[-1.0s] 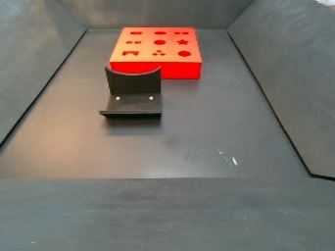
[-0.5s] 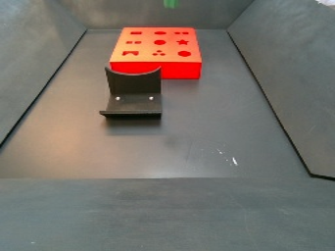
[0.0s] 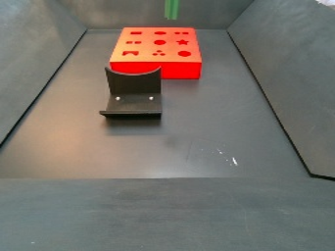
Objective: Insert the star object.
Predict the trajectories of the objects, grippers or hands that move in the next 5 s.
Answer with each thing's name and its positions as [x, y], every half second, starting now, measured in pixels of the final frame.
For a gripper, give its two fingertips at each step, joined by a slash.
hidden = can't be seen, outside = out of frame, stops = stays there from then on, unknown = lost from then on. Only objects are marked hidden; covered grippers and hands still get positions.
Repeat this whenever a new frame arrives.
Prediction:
green star peg: [172, 7] [179, 12] [186, 16] [187, 18] [183, 18] [185, 18] [183, 18] [183, 19] [185, 21] [186, 23] [186, 28]
robot gripper: outside outside outside outside outside outside outside outside outside [180, 9]/[195, 6] [179, 20]/[194, 17]

